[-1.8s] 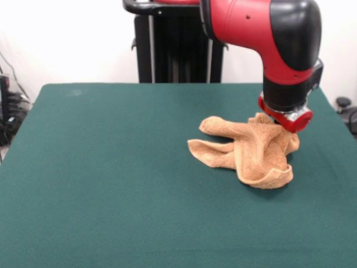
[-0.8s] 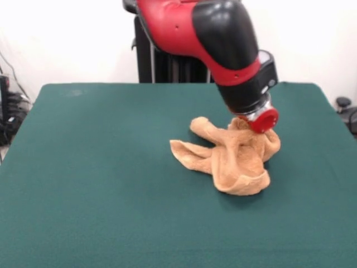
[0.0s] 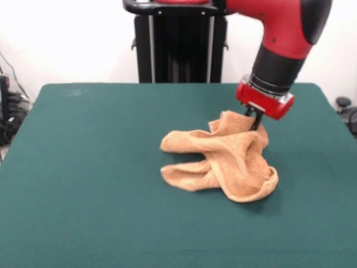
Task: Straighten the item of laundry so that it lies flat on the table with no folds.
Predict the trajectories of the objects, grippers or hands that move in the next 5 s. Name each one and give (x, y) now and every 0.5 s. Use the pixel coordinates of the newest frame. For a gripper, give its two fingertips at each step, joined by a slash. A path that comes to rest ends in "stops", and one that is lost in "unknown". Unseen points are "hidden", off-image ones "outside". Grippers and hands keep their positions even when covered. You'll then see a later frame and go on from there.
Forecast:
orange towel: (226, 157) (189, 174) (165, 166) (138, 105) (122, 75) (120, 124) (137, 160) (157, 161) (193, 126) (220, 82) (198, 92)
gripper: (246, 136)/(246, 136) (192, 134)/(192, 134) (149, 123)/(149, 123) (117, 68)/(117, 67) (122, 3)/(122, 3) (102, 89)/(102, 89) (144, 126)/(143, 126) (155, 134)/(155, 134) (192, 96)/(192, 96) (227, 40)/(227, 39) (201, 50)/(200, 50)

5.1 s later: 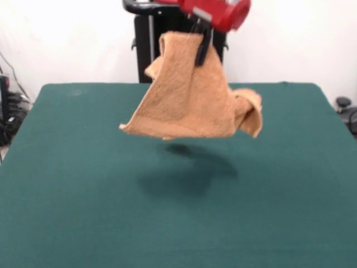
orange towel: (192, 96) (190, 142) (190, 159) (191, 169) (194, 179) (200, 197) (209, 210) (228, 216) (237, 214) (245, 198) (246, 130)
gripper: (191, 71)/(191, 70) (183, 118)/(183, 118) (176, 161)/(175, 161) (174, 167)/(174, 167) (175, 175)/(175, 175) (181, 206)/(180, 205) (189, 220)/(189, 219) (212, 219)/(212, 219) (218, 214)/(218, 214) (240, 168)/(240, 168) (247, 84)/(246, 84)

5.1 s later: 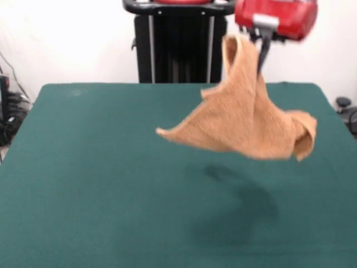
orange towel: (245, 114) (187, 65) (160, 30) (175, 29) (191, 44) (188, 89) (191, 106) (193, 110) (192, 109) (192, 111) (192, 116)
gripper: (245, 78)/(245, 78) (187, 8)/(187, 8) outside outside (179, 15)/(179, 15) (178, 62)/(178, 62) (180, 91)/(180, 91) (185, 107)/(185, 107) (185, 111)/(184, 111) (184, 112)/(184, 112) (182, 116)/(182, 116)

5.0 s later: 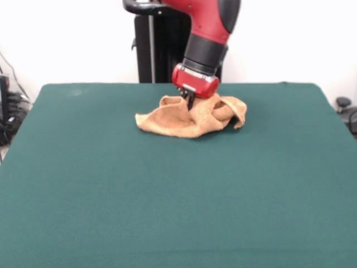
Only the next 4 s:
orange towel: (192, 116) (187, 136) (178, 146) (174, 157) (168, 165) (159, 156) (151, 144) (132, 115) (112, 95)
gripper: (182, 116)/(182, 116) (167, 139)/(167, 139) (154, 155)/(154, 155) (150, 168)/(150, 168) (135, 169)/(135, 169) (125, 154)/(125, 154) (120, 130)/(119, 130) (124, 86)/(124, 86) (79, 78)/(79, 78)

